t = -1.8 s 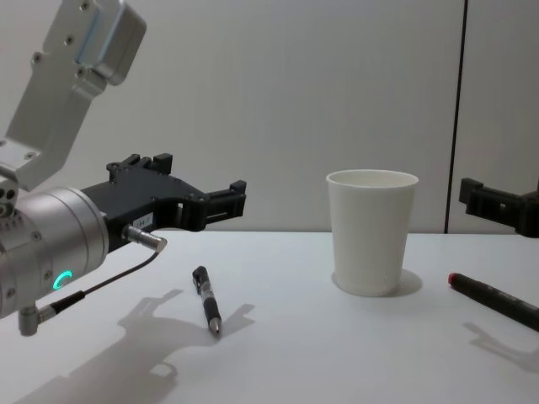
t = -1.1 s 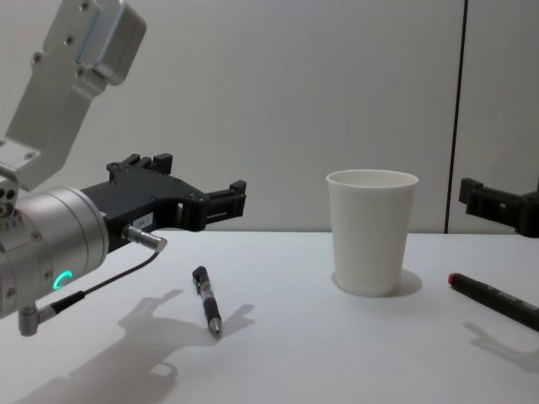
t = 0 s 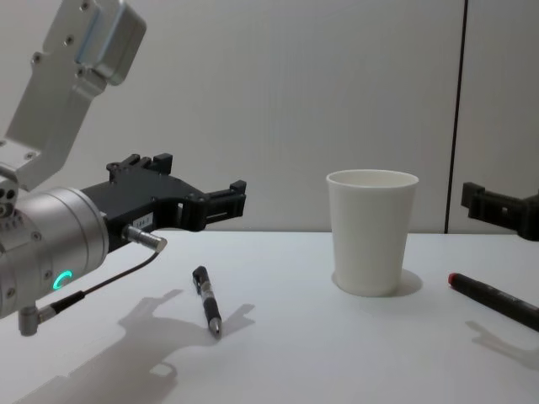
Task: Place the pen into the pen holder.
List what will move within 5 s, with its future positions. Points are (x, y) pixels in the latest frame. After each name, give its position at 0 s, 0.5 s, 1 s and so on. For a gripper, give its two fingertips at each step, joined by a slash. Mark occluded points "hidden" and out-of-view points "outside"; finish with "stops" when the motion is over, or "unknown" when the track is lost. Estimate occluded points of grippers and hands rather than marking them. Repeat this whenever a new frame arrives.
black marker with red ends: (503, 303) (503, 303) (503, 303) (503, 303) (503, 303) (503, 303) (503, 303) (504, 304) (505, 305) (506, 301) (505, 272)
right gripper: (468, 194)/(537, 189) (483, 216)/(537, 211) (484, 241)/(537, 234) (486, 266)/(537, 257) (484, 284)/(537, 273) (482, 297)/(537, 284) (479, 310)/(537, 296) (486, 312)/(533, 300) (496, 311)/(526, 302) (504, 305)/(520, 298) (501, 275)/(519, 270)

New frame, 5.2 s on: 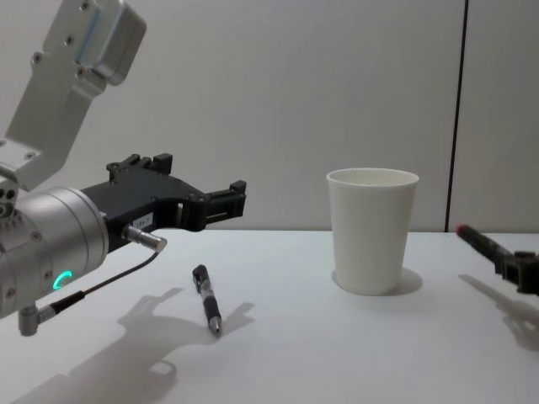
black marker with red ends: (504, 260) (507, 184) (507, 105) (484, 59) (443, 58) (401, 57) (383, 84) (372, 104) (365, 116) (353, 163) (344, 201)
right gripper: (500, 263)/(518, 259) (502, 188)/(520, 184) (500, 107)/(519, 102) (476, 59)/(495, 52) (434, 59)/(453, 51) (392, 58)/(411, 50) (373, 85)/(392, 77) (362, 105)/(382, 98) (355, 117)/(374, 109) (340, 116)/(386, 111) (333, 111)/(401, 109)

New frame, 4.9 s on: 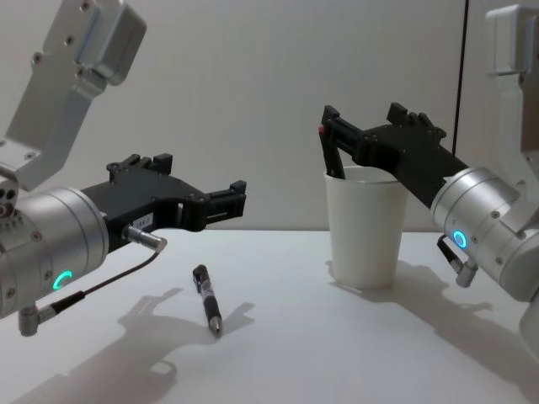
left gripper: (239, 190)/(164, 162) (239, 190)/(164, 162) (239, 190)/(164, 162) (239, 190)/(164, 162) (239, 190)/(164, 162) (239, 190)/(164, 162) (240, 194)/(165, 167) (246, 214)/(171, 191) (247, 239)/(173, 220) (245, 267)/(172, 248) (244, 288)/(173, 269)
right gripper: (328, 114)/(395, 112) (354, 96)/(424, 98) (381, 93)/(452, 97) (407, 115)/(480, 117) (428, 142)/(501, 141) (449, 168)/(522, 166) (467, 189)/(537, 185) stops

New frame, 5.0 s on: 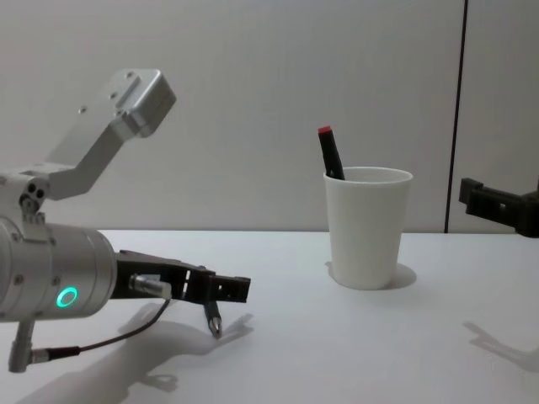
left gripper: (244, 288)/(173, 269) (245, 300)/(175, 281) (248, 308)/(179, 290) (248, 310)/(182, 292) (245, 310)/(184, 293) (239, 308)/(186, 294) (234, 307)/(187, 294) (229, 306)/(191, 296) (225, 306)/(195, 297) (221, 305)/(200, 299) (215, 304)/(205, 300)

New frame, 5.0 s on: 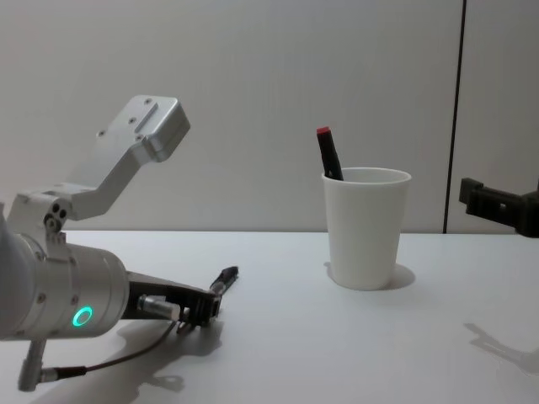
black and clear ballpoint pen: (210, 299) (213, 279) (216, 259) (219, 239) (253, 168) (286, 97) (355, 79) (405, 100) (416, 106) (423, 110) (425, 111)
left gripper: (215, 304)/(205, 300) (215, 285)/(205, 280) (215, 266)/(205, 261) (216, 247)/(205, 242) (246, 180)/(233, 173) (276, 112)/(261, 105) (340, 98)/(324, 92) (386, 119)/(369, 112) (395, 125)/(379, 118) (402, 129)/(386, 122) (403, 130)/(388, 122)
right gripper: (467, 189)/(537, 185) (467, 189)/(537, 185) (467, 189)/(537, 185) (467, 189)/(537, 185) (467, 189)/(537, 185) (467, 189)/(537, 185) (467, 189)/(537, 185) (471, 182)/(537, 182) (493, 158)/(537, 169) (518, 125)/(537, 154) (536, 84)/(537, 140)

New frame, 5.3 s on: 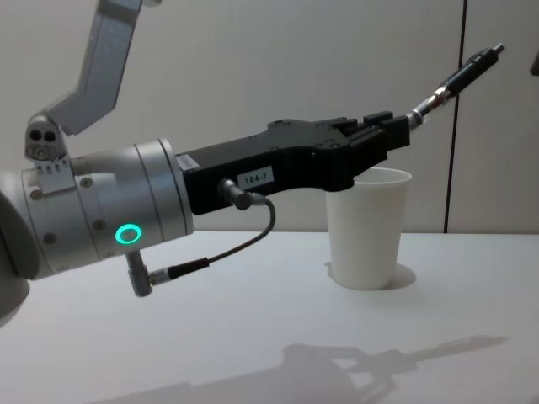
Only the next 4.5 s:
black and clear ballpoint pen: (425, 111) (425, 111) (425, 111) (425, 111) (425, 111) (425, 111) (425, 111) (425, 111) (425, 116) (424, 123)
left gripper: (403, 130)/(388, 123) (403, 130)/(388, 123) (403, 130)/(388, 123) (403, 130)/(388, 123) (403, 130)/(388, 123) (403, 130)/(388, 123) (403, 130)/(388, 123) (403, 131)/(388, 123) (407, 131)/(387, 122) (422, 133)/(380, 119)
right gripper: (536, 66)/(537, 135) (504, 53)/(526, 128) (477, 41)/(515, 121) (465, 34)/(507, 114) (454, 26)/(500, 108) (443, 27)/(492, 108) (442, 40)/(481, 102) (449, 57)/(469, 90) (454, 67)/(464, 83) (455, 68)/(464, 84)

